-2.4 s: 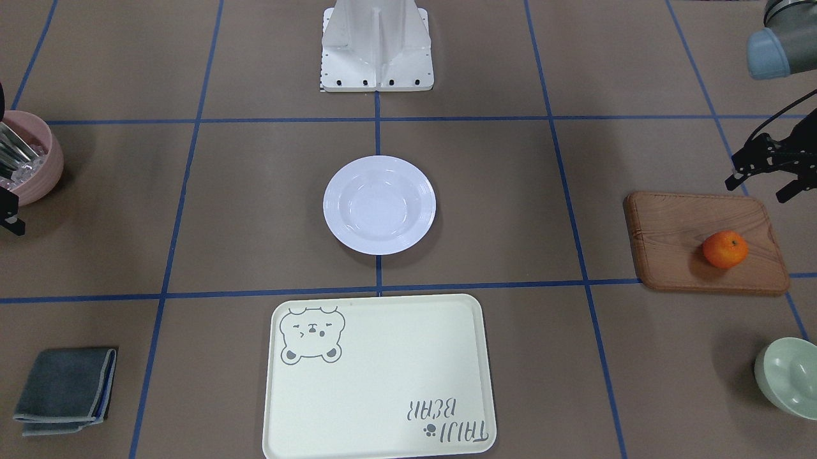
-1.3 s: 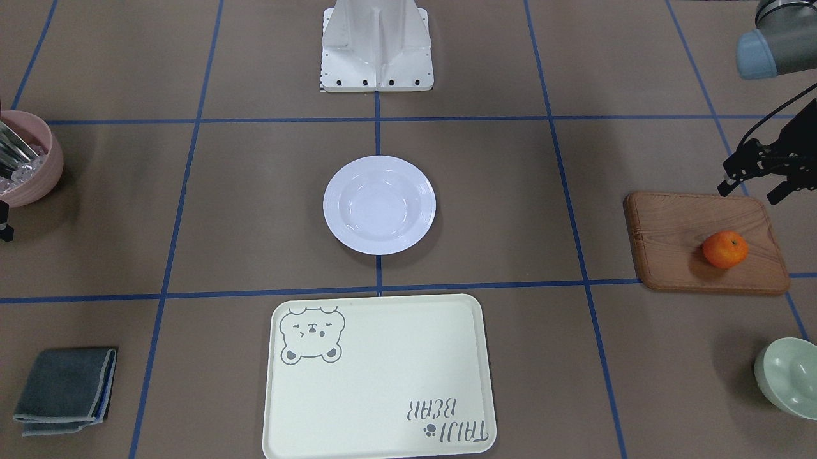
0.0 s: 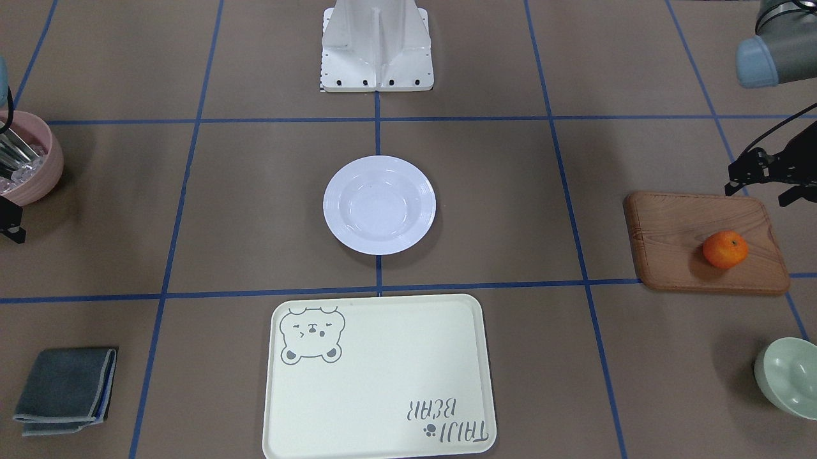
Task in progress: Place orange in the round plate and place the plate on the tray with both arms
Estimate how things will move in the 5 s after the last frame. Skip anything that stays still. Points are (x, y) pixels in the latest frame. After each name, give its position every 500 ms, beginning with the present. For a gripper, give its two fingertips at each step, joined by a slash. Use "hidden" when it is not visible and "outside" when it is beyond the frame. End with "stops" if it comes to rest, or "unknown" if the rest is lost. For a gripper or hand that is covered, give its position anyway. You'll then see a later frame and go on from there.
orange: (725, 249) (725, 249) (725, 249) (725, 249) (725, 249) (725, 249) (710, 248) (672, 248) (634, 247) (499, 226) (416, 206)
robot's left gripper: (778, 201)/(728, 190) (769, 195)/(721, 183) (774, 201)/(725, 191) (781, 225)/(732, 217) (770, 247)/(724, 243) (749, 252)/(705, 248) (743, 252)/(702, 248) (735, 254)/(701, 252) (658, 249)/(626, 250) (507, 222)/(476, 228) (421, 197)/(388, 204)
robot's right gripper: (23, 239)/outside (31, 235)/outside (43, 233)/outside (50, 233)/outside (55, 233)/outside (62, 231)/(2, 244) (66, 231)/(6, 244) (71, 230)/(11, 243) (73, 229)/(13, 243) (82, 230)/(23, 244) (90, 231)/(32, 246)

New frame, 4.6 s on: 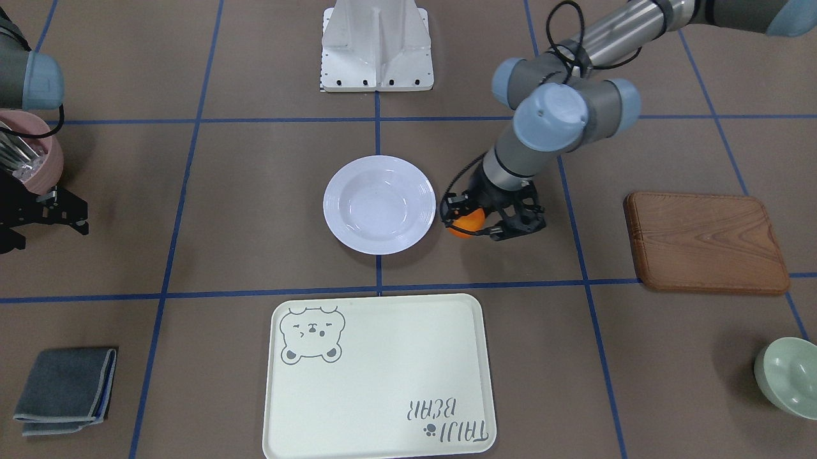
orange: (467, 221) (402, 202) (389, 201) (383, 201) stops
robot's left gripper: (481, 216)/(449, 222) (414, 196)/(381, 202) (403, 196)/(371, 202) (400, 197)/(368, 202) (400, 195)/(364, 201) (435, 186)/(394, 191) (508, 200)/(465, 204) (566, 219)/(522, 222) (583, 227)/(538, 230) (595, 234)/(549, 237) (598, 237)/(553, 240)
robot's right gripper: (84, 230)/(26, 245) (91, 231)/(34, 246) (93, 231)/(36, 246) (93, 233)/(35, 247) (95, 234)/(37, 249) (110, 235)/(53, 249) (209, 220)/(162, 229) (272, 203)/(235, 210) (319, 202)/(289, 208) (344, 201)/(320, 203) (344, 204)/(322, 207)

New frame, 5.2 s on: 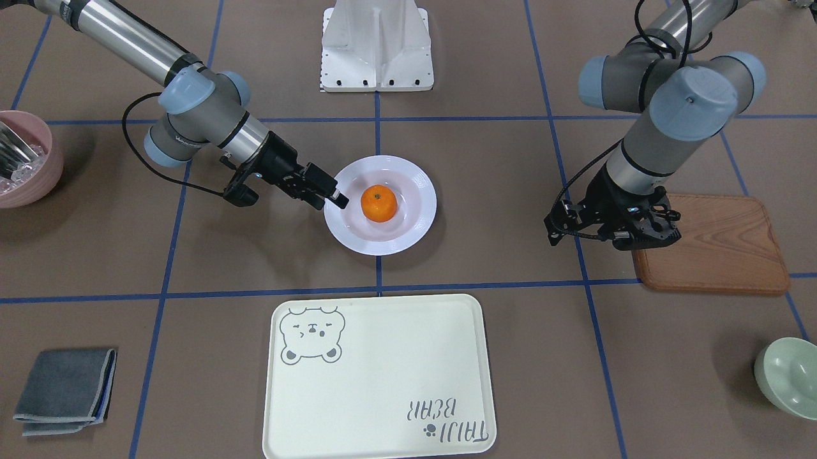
orange: (379, 203) (380, 203) (380, 204) (380, 204) (381, 205) (382, 216) (388, 227) (377, 272) (363, 323) (370, 355) (380, 386)
white round plate: (380, 204) (381, 205) (382, 205) (382, 205) (382, 205) (385, 207) (380, 212) (369, 255) (356, 304) (368, 336) (382, 366)
robot's right gripper: (345, 204)/(323, 206) (340, 204)/(319, 206) (342, 203)/(320, 204) (347, 201)/(326, 202) (350, 199)/(333, 199) (349, 196)/(345, 196) (343, 195)/(342, 196) (321, 221)/(320, 221) (318, 273)/(316, 272) (340, 318)/(339, 317) (360, 326)/(359, 325)

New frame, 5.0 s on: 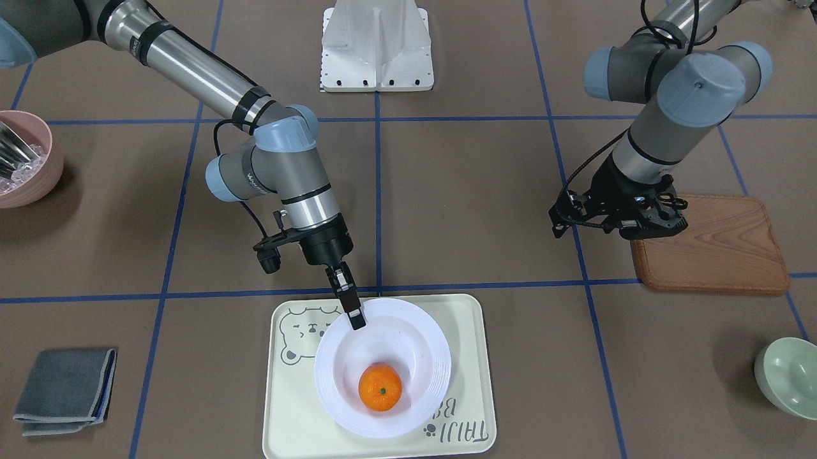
robot's left gripper: (602, 229)/(557, 233) (602, 229)/(556, 232) (602, 229)/(556, 232) (602, 229)/(557, 233) (612, 231)/(566, 234) (665, 234)/(618, 235) (748, 235)/(695, 230) outside/(760, 219) outside/(775, 205) outside/(777, 191) outside/(775, 187)
robot's right gripper: (360, 326)/(360, 325) (366, 330)/(364, 324) (376, 318)/(368, 300) (355, 277)/(348, 262) (309, 261)/(292, 251) (203, 278)/(177, 269) (41, 282)/outside outside outside outside outside

